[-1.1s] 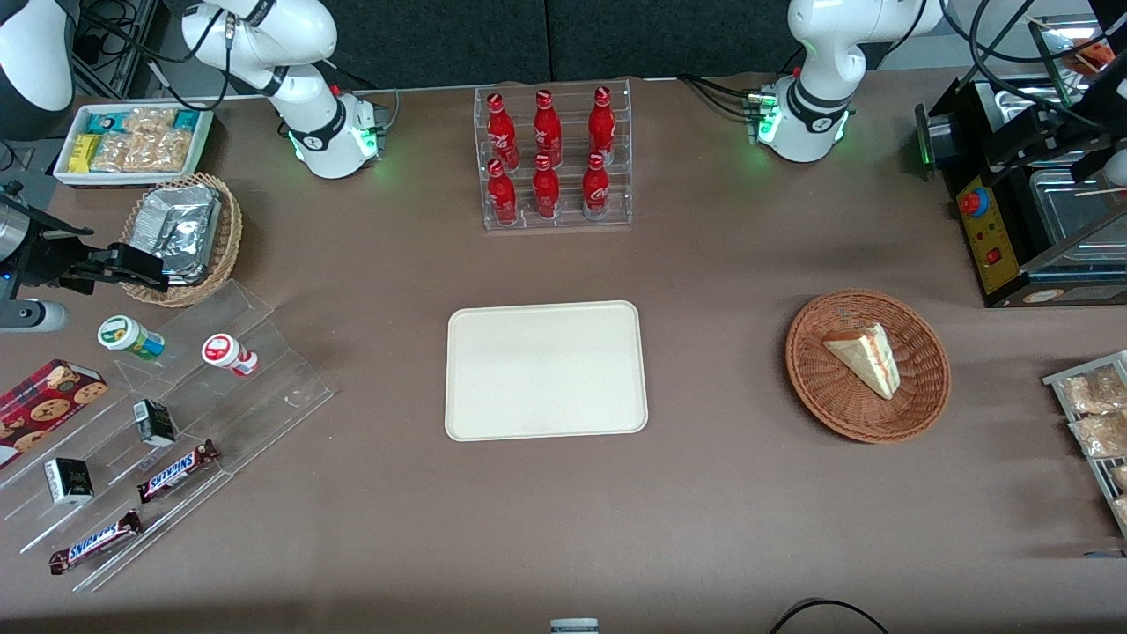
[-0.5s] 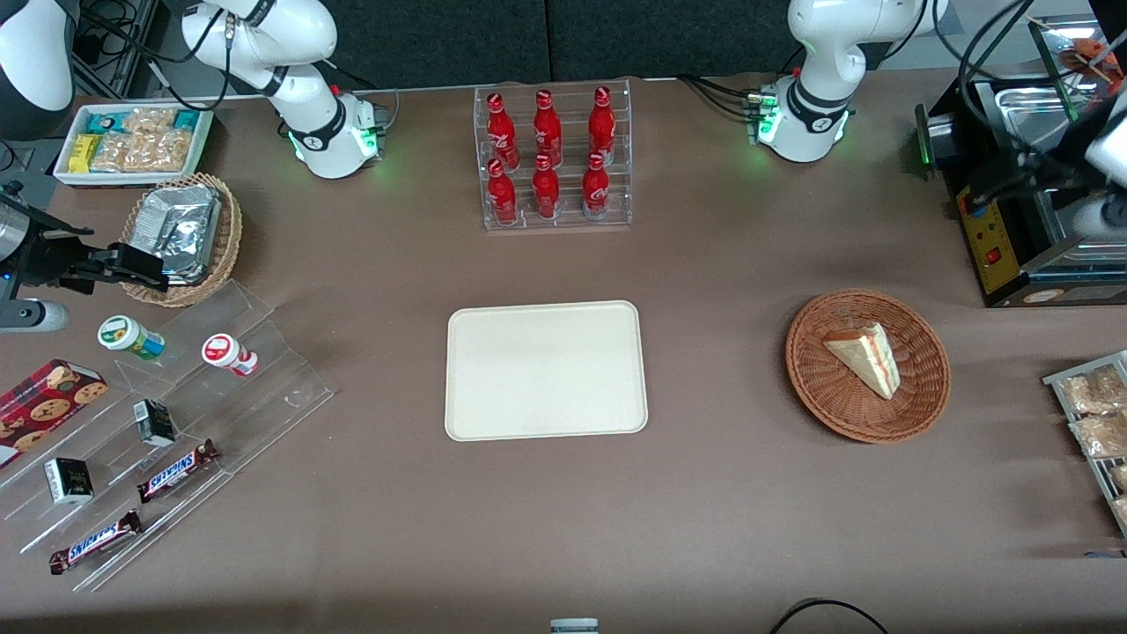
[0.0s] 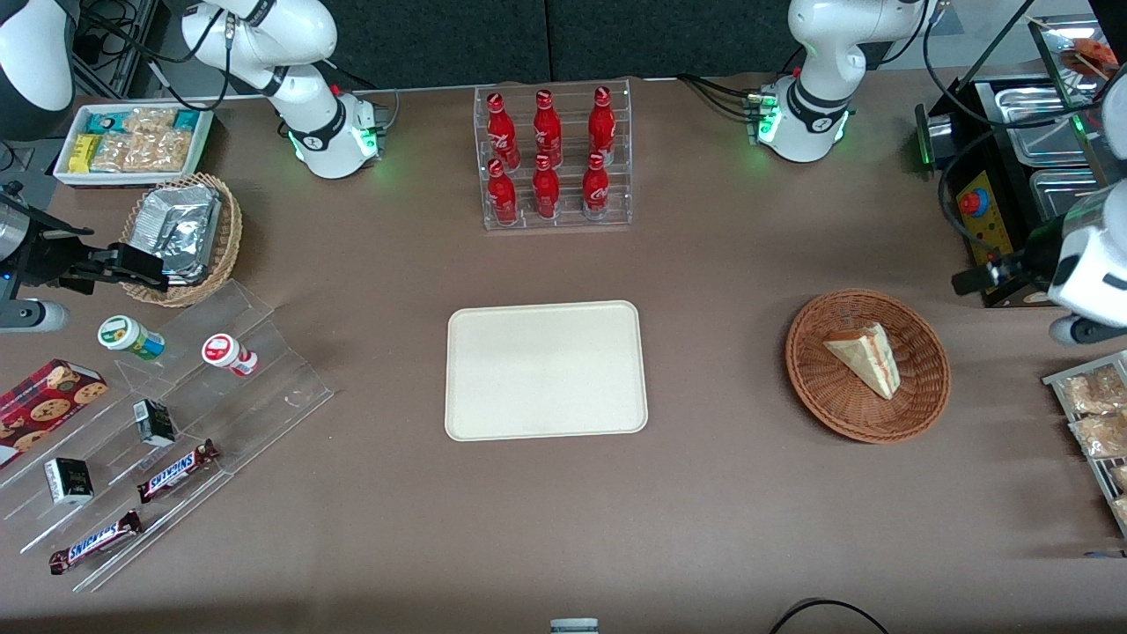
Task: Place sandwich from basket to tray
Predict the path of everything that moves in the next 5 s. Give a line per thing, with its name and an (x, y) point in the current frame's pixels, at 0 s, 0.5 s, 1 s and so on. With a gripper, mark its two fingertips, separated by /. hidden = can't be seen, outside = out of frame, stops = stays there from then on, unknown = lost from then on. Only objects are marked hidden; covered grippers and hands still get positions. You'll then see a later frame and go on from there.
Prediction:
triangular sandwich: (866, 358) (866, 358) (866, 358) (866, 358) (866, 358) (866, 358) (866, 358) (876, 355) (831, 355) (756, 356) (672, 361)
gripper: (959, 286)/(1025, 265) (926, 323)/(970, 291) (893, 341)/(927, 308) (872, 355)/(901, 323) (848, 354)/(878, 323) (843, 354)/(874, 325) (848, 354)/(871, 332) (864, 348)/(871, 341) (858, 329)/(866, 323) (745, 325)/(755, 321) (660, 328)/(670, 327)

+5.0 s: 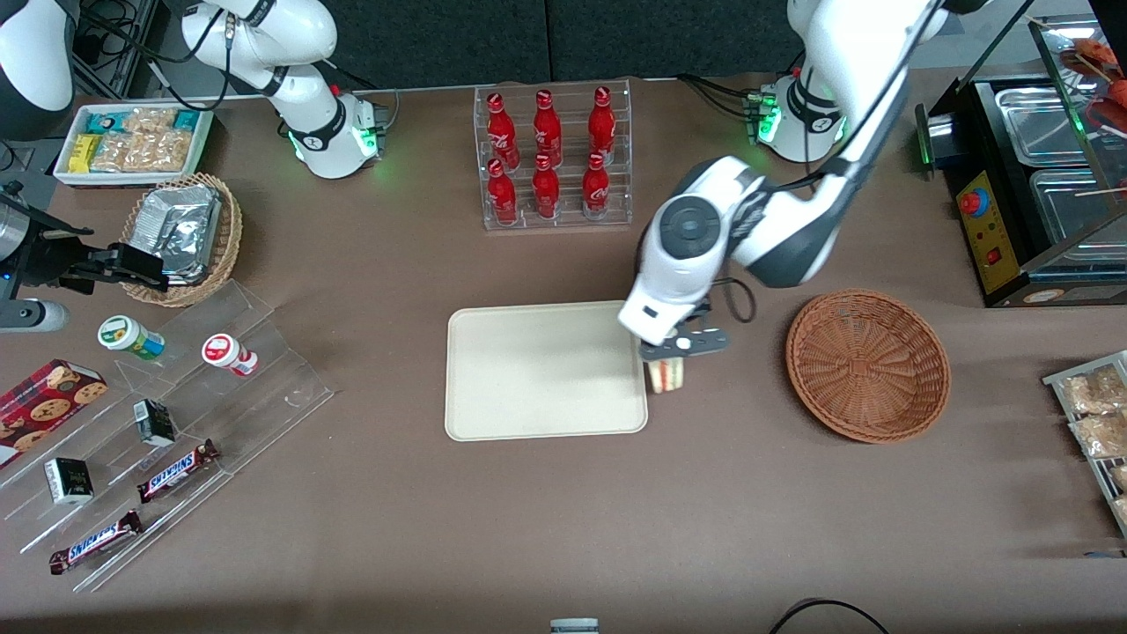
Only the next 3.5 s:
triangular sandwich: (666, 361) (613, 365) (605, 366) (597, 367) stops
gripper: (656, 327)/(666, 326) (607, 335)/(617, 334) (589, 338)/(598, 337) (583, 341)/(602, 339) (566, 350)/(614, 344) (596, 345)/(651, 330) (712, 313)/(775, 288) (835, 264)/(910, 245)

